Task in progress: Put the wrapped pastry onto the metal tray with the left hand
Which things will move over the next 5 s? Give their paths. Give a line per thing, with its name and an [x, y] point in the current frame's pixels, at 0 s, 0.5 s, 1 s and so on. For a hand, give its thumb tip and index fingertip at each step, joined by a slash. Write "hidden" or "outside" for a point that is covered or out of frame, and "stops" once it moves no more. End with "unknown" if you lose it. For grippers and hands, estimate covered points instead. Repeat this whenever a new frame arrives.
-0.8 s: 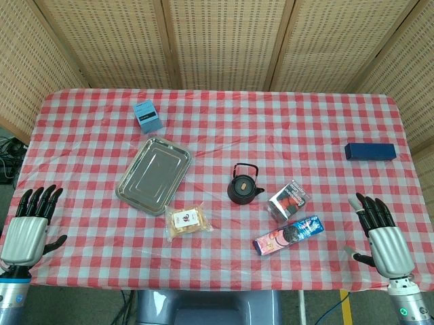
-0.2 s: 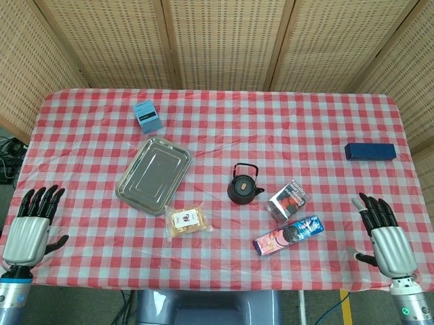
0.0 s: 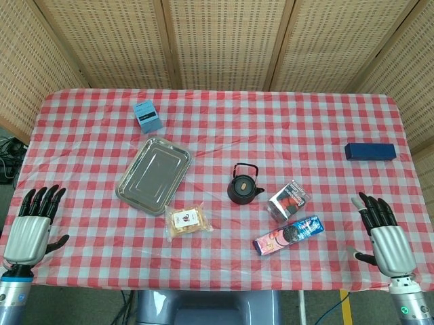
wrapped pastry: [189, 221] [189, 221] [189, 221] [189, 221] [189, 221] [183, 209] [174, 196] [157, 177] [153, 171] stops
left robot hand: [68, 236]/[65, 189] [92, 230]/[100, 184] [132, 227]/[159, 190] [161, 235]/[193, 203] [178, 230]/[207, 204] [172, 218]/[195, 194] [164, 204]/[181, 182] [146, 186]/[161, 163] [143, 182]/[154, 156] [142, 188]/[153, 149] [138, 183]/[149, 140]
right robot hand: [348, 248]/[352, 198] [349, 247]/[354, 198] [355, 245]/[361, 196] [358, 242]/[370, 194] [363, 240]/[377, 191] [363, 240]/[377, 191] [362, 241]/[377, 192] [361, 242]/[373, 192] [361, 242]/[373, 192] [360, 242]/[372, 192] [358, 242]/[369, 193]

